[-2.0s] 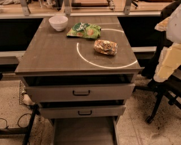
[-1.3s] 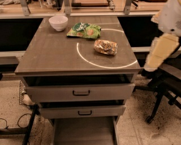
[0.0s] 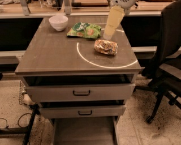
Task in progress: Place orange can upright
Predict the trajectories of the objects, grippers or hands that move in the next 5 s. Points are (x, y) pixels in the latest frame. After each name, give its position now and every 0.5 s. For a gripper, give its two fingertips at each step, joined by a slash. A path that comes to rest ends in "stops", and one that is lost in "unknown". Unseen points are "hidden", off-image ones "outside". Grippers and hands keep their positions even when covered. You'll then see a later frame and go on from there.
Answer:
robot gripper: (107, 38)/(113, 4) (98, 43)/(105, 12) (95, 46)/(101, 16) (94, 46)/(99, 17) (96, 47)/(100, 20) (97, 50)/(102, 24) (97, 52)/(102, 26) (96, 55)/(102, 30) (97, 57)/(103, 33) (98, 56)/(103, 39) (99, 55)/(103, 44)

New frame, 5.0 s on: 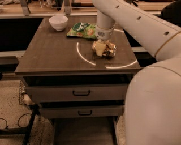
orange can: (104, 49) (105, 48) (107, 45) (113, 33) (118, 26) (117, 27) (116, 28) (114, 34) (114, 39) (112, 41) (111, 43)
robot gripper: (99, 55)/(103, 44) (100, 54)/(103, 43) (101, 51)/(105, 40) (106, 39)/(109, 29) (110, 30)/(112, 21) (109, 30)/(111, 21) (108, 30)/(110, 22) (107, 35)/(109, 27) (107, 40)/(109, 33) (105, 42)/(108, 35) (104, 44)/(107, 37)

